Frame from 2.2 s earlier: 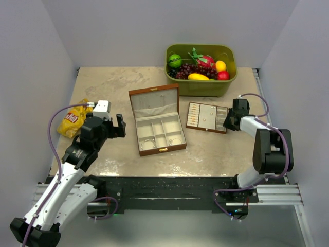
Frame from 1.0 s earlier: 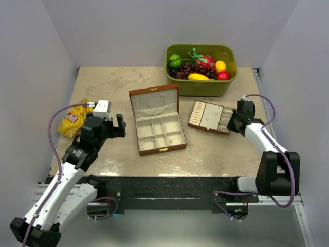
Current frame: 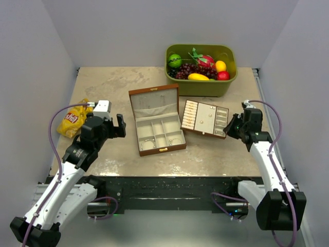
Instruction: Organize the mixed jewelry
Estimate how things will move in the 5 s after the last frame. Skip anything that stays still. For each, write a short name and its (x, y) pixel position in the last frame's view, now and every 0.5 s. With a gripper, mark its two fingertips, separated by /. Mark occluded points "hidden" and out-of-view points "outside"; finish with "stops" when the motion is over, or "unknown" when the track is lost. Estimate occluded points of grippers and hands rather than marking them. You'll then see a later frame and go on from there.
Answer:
jewelry tray with rings and earrings: (205, 119) (199, 121) (185, 130) (175, 132) (164, 129) (161, 132) stops
robot's right gripper: (225, 130)/(225, 130) (220, 132)/(221, 132) (207, 136)/(208, 136) (197, 136)/(197, 136) (186, 131)/(187, 131) (183, 133)/(184, 133) (183, 133)/(183, 133) (181, 133)/(182, 133) (181, 134)/(182, 134) (180, 134)/(182, 134) (180, 131)/(184, 131)

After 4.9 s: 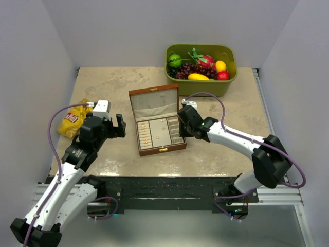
robot's right gripper: (180, 132)/(183, 132) (179, 130)/(184, 130) (173, 133)/(176, 133) (172, 138)/(173, 138) (172, 138)/(173, 138) (172, 137)/(173, 137) (173, 129)/(184, 130) (183, 129)/(200, 132) (177, 92)/(196, 96) (164, 83)/(182, 84) (163, 85)/(181, 85)

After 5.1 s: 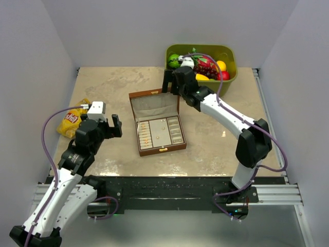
brown hinged jewelry box: (158, 121) (158, 126) (160, 130) (160, 133) stops
robot's left gripper: (101, 121)/(121, 122) (100, 121)/(120, 122) (105, 122)/(124, 122) (117, 126)/(133, 127) (126, 138)/(141, 139) (129, 145)/(144, 145) (130, 145)/(144, 145) (126, 142)/(141, 142) (124, 135)/(140, 134) (121, 129)/(138, 126) (121, 110)/(138, 107)
robot's right gripper: (164, 86)/(181, 86) (165, 95)/(182, 96) (166, 104)/(181, 106) (170, 128)/(185, 129) (175, 134)/(190, 135) (176, 137)/(190, 138) (177, 138)/(188, 140) (182, 138)/(198, 141) (197, 131)/(212, 136) (207, 117)/(222, 123) (217, 115)/(234, 121)

